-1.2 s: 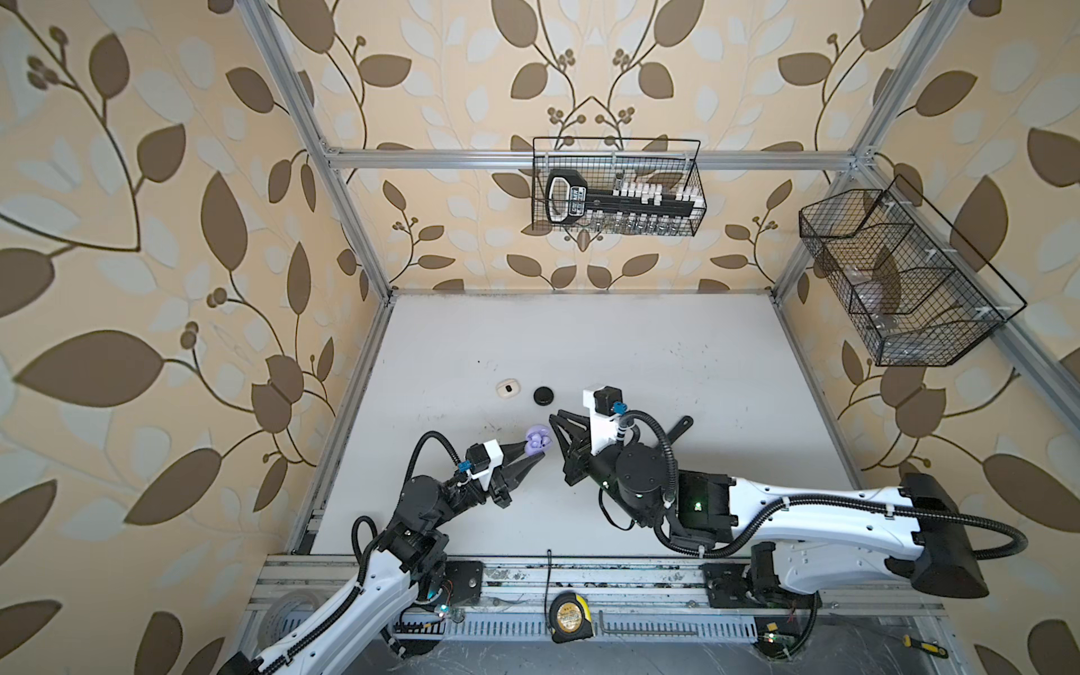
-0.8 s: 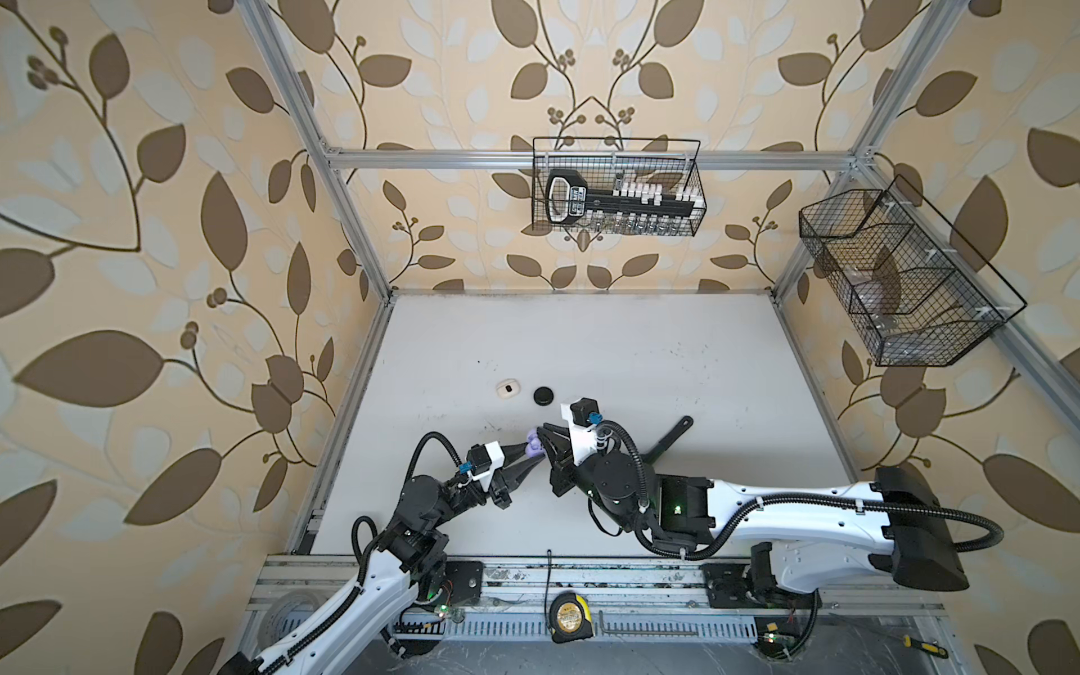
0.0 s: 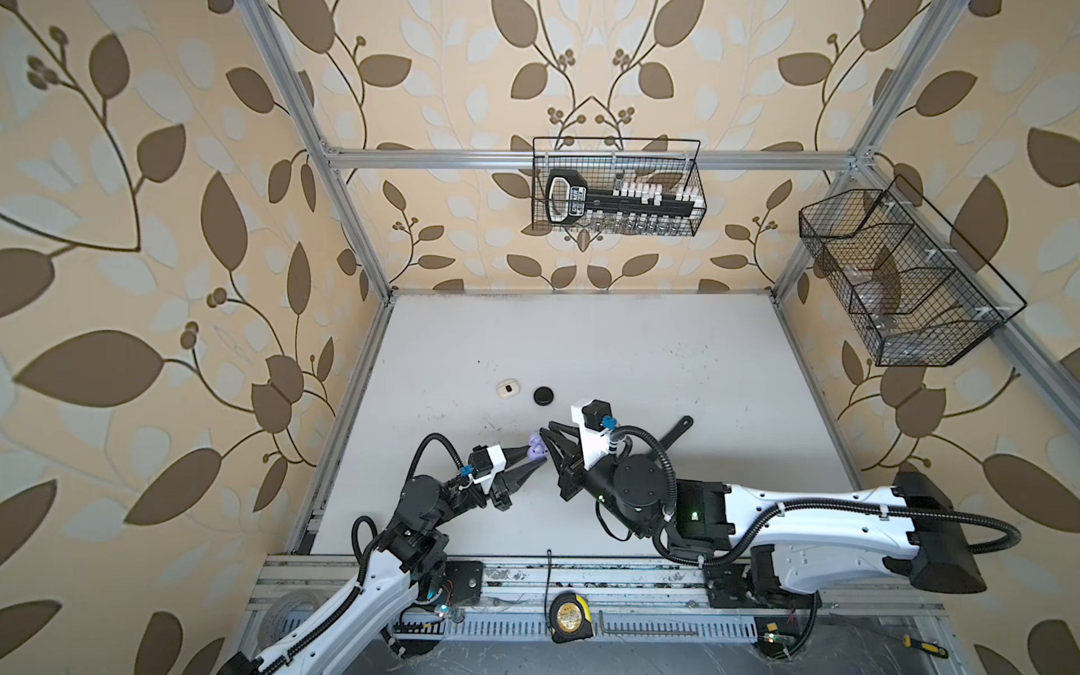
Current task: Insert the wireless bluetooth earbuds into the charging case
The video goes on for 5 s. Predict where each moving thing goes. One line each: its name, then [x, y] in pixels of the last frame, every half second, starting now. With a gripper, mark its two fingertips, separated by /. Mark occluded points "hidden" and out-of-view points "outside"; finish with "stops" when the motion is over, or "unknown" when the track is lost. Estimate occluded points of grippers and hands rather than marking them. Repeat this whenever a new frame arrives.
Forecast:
purple round earbud charging case: [537, 445] [541, 452] [546, 459] [550, 466] [549, 458] [550, 393] [560, 398] [570, 402] [578, 403] stops
robot's left gripper: [540, 447]/[545, 457] [545, 457]/[548, 468] [548, 465]/[551, 477] [548, 467]/[551, 479] [545, 455]/[549, 466] [549, 397]/[556, 400] [552, 402]/[558, 400] [578, 412]/[584, 409] [581, 409]/[587, 405] [562, 407]/[592, 393] [462, 377]/[509, 372]
robot's right gripper: [541, 431]/[549, 426] [553, 417]/[564, 411] [546, 425]/[559, 412] [542, 432]/[554, 419] [555, 438]/[569, 424] [659, 387]/[688, 387] [685, 384]/[718, 391] [676, 391]/[709, 397] [677, 391]/[712, 398] [685, 370]/[727, 384] [700, 349]/[750, 359]

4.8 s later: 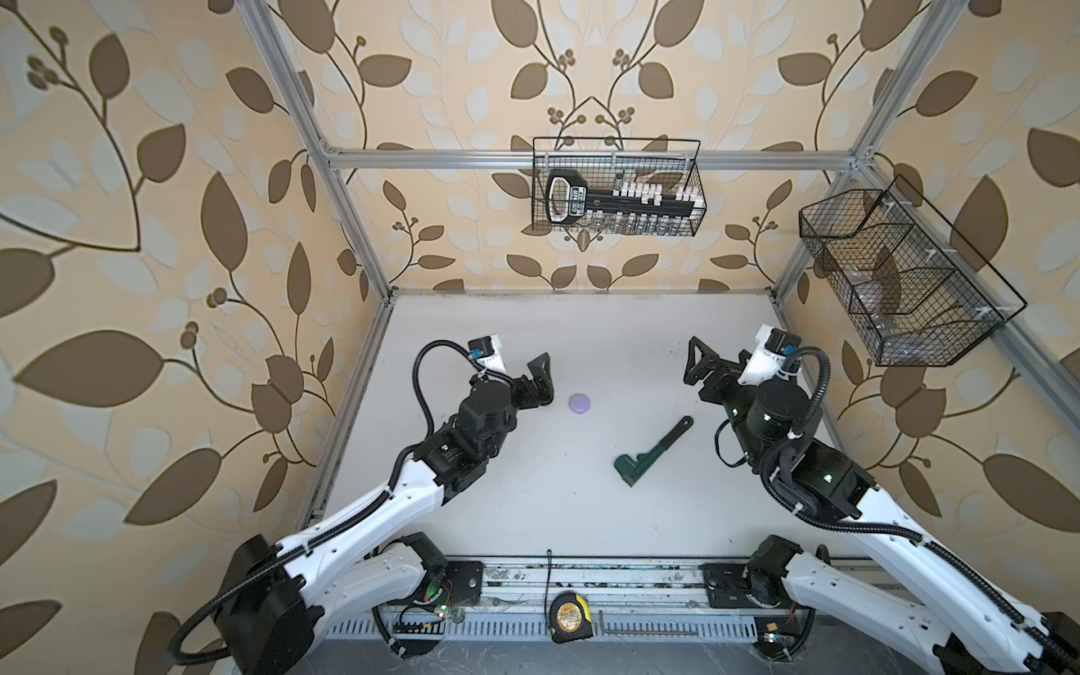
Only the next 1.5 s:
robot's left gripper: [504, 364]/[546, 357] [410, 414]/[453, 404] [413, 405]/[454, 396] [412, 403]/[453, 393]
robot's right gripper: [693, 341]/[738, 353] [723, 390]/[771, 401] [720, 389]/[765, 397] [713, 389]/[757, 395]

